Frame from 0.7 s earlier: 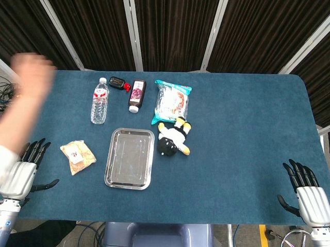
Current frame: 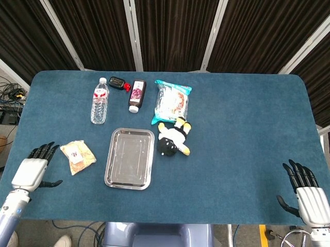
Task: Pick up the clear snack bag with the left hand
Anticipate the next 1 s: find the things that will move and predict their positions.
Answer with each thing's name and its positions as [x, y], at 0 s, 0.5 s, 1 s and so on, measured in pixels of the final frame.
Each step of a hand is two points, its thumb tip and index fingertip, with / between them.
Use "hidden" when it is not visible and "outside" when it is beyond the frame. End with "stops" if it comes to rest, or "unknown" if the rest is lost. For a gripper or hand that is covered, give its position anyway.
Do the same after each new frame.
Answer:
clear snack bag with yellow contents: [78, 157] [79, 158] [85, 158]
left robot hand: [62, 181]/[59, 145] [73, 171]/[70, 146] [83, 167]/[79, 148]

